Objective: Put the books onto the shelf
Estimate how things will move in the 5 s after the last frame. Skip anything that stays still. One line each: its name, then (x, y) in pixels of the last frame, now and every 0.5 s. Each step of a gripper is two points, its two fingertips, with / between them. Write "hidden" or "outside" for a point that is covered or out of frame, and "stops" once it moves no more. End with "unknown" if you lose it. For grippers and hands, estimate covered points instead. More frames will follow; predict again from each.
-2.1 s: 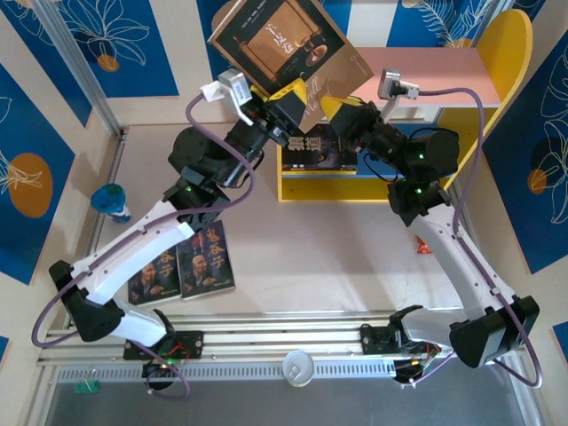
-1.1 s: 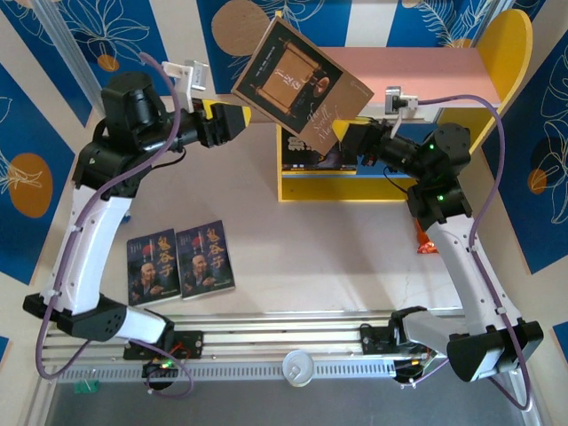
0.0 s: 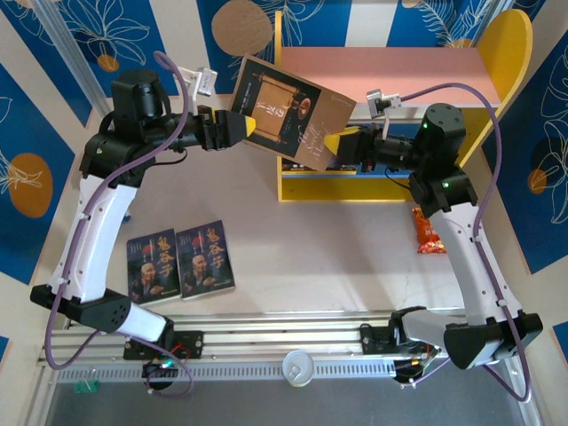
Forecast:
brown book with scroll cover: (290, 113) (289, 120) (288, 123) (290, 120) (293, 113) (296, 105) (308, 93) (336, 76) (351, 65) (335, 68) (332, 71)
robot's left gripper: (241, 119)/(253, 122) (242, 120)/(253, 124) (248, 124)/(250, 124) (248, 123)/(249, 123) (252, 114)/(253, 114) (254, 107)/(255, 107) (262, 105)/(263, 105) (251, 110)/(257, 111) (239, 120)/(248, 121) (226, 134)/(237, 135) (224, 137)/(235, 138)
robot's right gripper: (326, 138)/(327, 137) (325, 142)/(326, 140) (326, 145)/(327, 144) (326, 138)/(327, 136) (338, 129)/(347, 125) (336, 121)/(342, 120) (339, 113)/(340, 112) (369, 95)/(369, 95) (390, 83)/(391, 84) (373, 83)/(373, 84) (367, 83)/(369, 85)

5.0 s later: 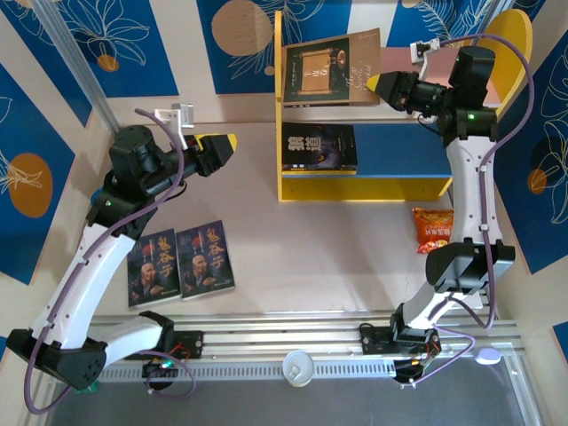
robot's left gripper: (223, 137)/(235, 138) (222, 137)/(234, 138) (221, 139)/(233, 140) (221, 139)/(233, 140) (219, 140)/(231, 141) (218, 141)/(231, 143) (218, 141)/(231, 142) (218, 141)/(230, 142) (217, 142)/(230, 143) (216, 142)/(229, 143) (209, 151)/(226, 151)
robot's right gripper: (367, 83)/(369, 85) (360, 80)/(369, 84) (363, 81)/(380, 84) (360, 83)/(377, 86) (357, 82)/(373, 84) (356, 78)/(373, 82) (356, 76)/(372, 80) (355, 75)/(372, 79) (355, 76)/(372, 79) (355, 77)/(372, 80) (362, 75)/(380, 79)

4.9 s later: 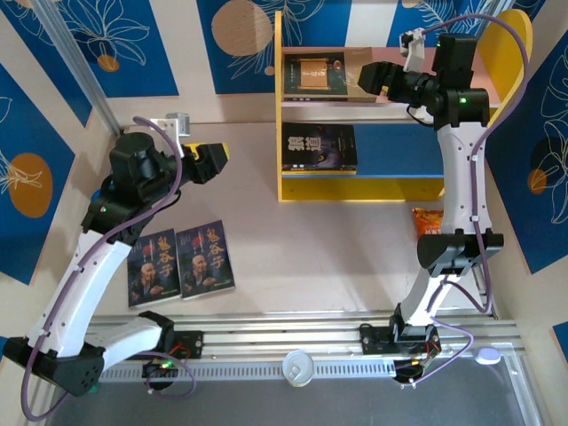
navy book with portrait cover: (205, 259) (205, 259) (205, 259) (223, 256) (245, 251) (267, 247) stops
robot's left gripper: (210, 146)/(227, 146) (206, 193)/(223, 189) (212, 238)/(226, 234) (239, 250)/(253, 246) (289, 241)/(300, 236) (261, 229)/(274, 226) (241, 241)/(255, 238) (243, 245)/(257, 241) (243, 249)/(256, 245) (244, 250)/(257, 246) (247, 245)/(259, 241)
robot's right gripper: (359, 75)/(377, 79) (371, 91)/(390, 95) (336, 177)/(356, 177) (327, 210)/(347, 212) (322, 228)/(341, 231) (299, 245)/(317, 246) (287, 243)/(303, 243) (285, 246)/(299, 246) (286, 248)/(297, 247) (284, 246)/(289, 246) (282, 246)/(288, 246)

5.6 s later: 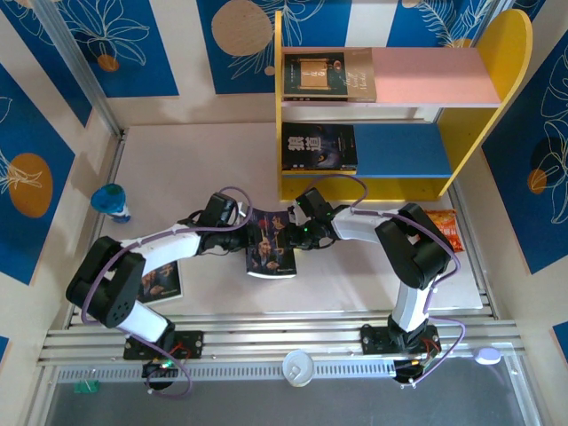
navy book with portrait cover: (271, 243) (272, 241) (272, 239) (270, 234) (270, 215) (267, 168) (261, 106) (266, 47) (295, 37) (297, 33) (299, 29)
robot's left gripper: (254, 242)/(262, 239) (258, 240)/(261, 239) (260, 237)/(263, 236) (260, 232)/(263, 231) (259, 217)/(262, 217) (252, 177)/(255, 177) (248, 117)/(250, 118) (254, 58)/(257, 60) (284, 49)/(287, 51) (277, 40)/(279, 42) (287, 44)/(288, 46)
robot's right gripper: (279, 245)/(289, 246) (280, 243)/(291, 244) (294, 233)/(308, 235) (300, 228)/(314, 230) (302, 224)/(317, 226) (309, 202)/(326, 202) (317, 176)/(332, 175) (323, 122)/(334, 116) (323, 98)/(330, 92) (325, 82)/(329, 76) (327, 74)/(328, 71)

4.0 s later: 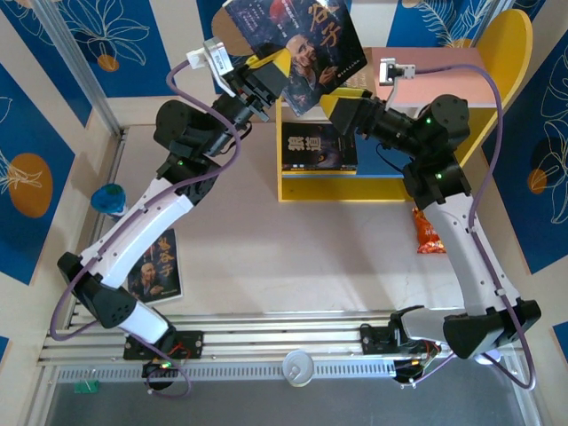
navy book with portrait cover: (295, 37) (297, 33) (299, 29) (301, 36) (317, 54) (321, 83) (314, 104) (306, 124) (298, 143) (296, 147) (292, 137)
robot's left gripper: (284, 49)/(287, 51) (277, 40)/(278, 42) (287, 44)/(288, 46) (286, 49)/(289, 51) (267, 87)/(278, 91) (240, 111)/(252, 117) (256, 131)/(262, 140) (255, 135)/(264, 142) (257, 132)/(264, 139) (260, 134)/(261, 136) (249, 131)/(250, 132)
robot's right gripper: (323, 98)/(330, 92) (325, 83)/(329, 77) (327, 74)/(328, 71) (328, 76)/(329, 75) (345, 91)/(346, 90) (350, 119)/(352, 117) (344, 140)/(346, 139) (340, 150)/(341, 148) (331, 168)/(332, 167) (329, 169)/(330, 167) (332, 156)/(339, 153)

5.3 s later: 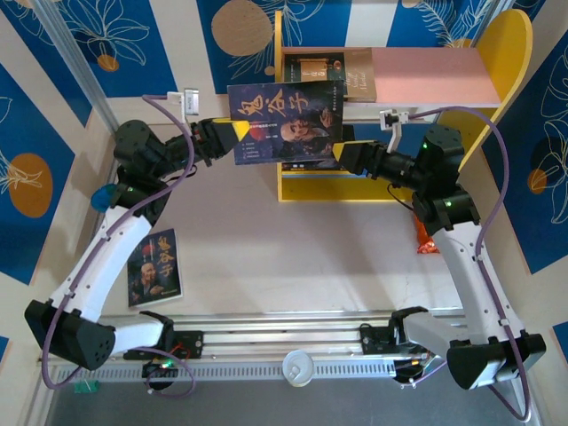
navy book with portrait cover: (287, 122) (296, 118) (315, 103) (338, 83) (341, 74) (337, 68) (332, 69) (331, 74) stops
robot's left gripper: (246, 122)/(246, 123) (254, 118)/(255, 119) (262, 117)/(264, 118) (243, 126)/(250, 130) (236, 135)/(245, 138) (234, 137)/(243, 139) (233, 137)/(243, 140) (233, 138)/(243, 141) stops
robot's right gripper: (335, 147)/(345, 145) (334, 138)/(341, 137) (341, 129)/(342, 129) (381, 101)/(383, 101) (381, 93)/(383, 94) (373, 82)/(375, 83) (366, 83)/(368, 85) (364, 81)/(372, 85) (363, 78)/(376, 84) (363, 78)/(379, 84) (366, 77)/(382, 83)

